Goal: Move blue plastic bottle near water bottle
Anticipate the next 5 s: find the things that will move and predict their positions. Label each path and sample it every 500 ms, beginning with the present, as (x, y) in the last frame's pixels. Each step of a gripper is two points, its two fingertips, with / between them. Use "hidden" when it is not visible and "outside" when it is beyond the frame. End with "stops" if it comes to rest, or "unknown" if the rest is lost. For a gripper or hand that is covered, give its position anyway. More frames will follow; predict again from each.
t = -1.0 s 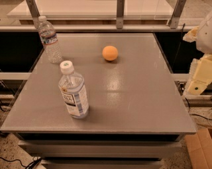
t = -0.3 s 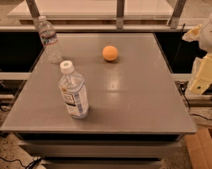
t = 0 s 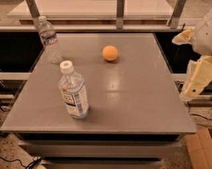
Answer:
blue-tinted plastic bottle with white tea label: (74, 91) (74, 91) (74, 91) (74, 91) (74, 91) (74, 91) (74, 91) (74, 91) (74, 91) (72, 88) (69, 85)
robot gripper: (173, 41)/(183, 98) (151, 49)/(164, 106) (129, 59)/(140, 114) (119, 61)/(129, 115) (115, 62)/(123, 115) (107, 63)/(113, 116) (94, 65)/(101, 118) (83, 68)/(89, 118) (76, 72)/(79, 116) (74, 76)/(74, 104) (72, 74)/(70, 101)

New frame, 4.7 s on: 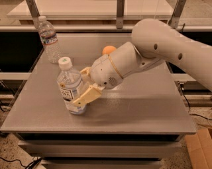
blue-tinted plastic bottle with white tea label: (72, 87) (67, 84) (61, 77) (54, 69) (53, 63) (53, 59) (52, 58) (52, 53) (53, 50) (55, 48) (55, 46)
robot gripper: (74, 76)/(73, 103) (70, 73)/(68, 100) (64, 67)/(62, 94) (58, 61)/(53, 85) (56, 57)/(50, 77) (56, 54)/(50, 72) (55, 53)/(49, 71) (54, 49)/(49, 66) (55, 46)/(49, 62) (57, 44)/(51, 60) (57, 43)/(51, 58)

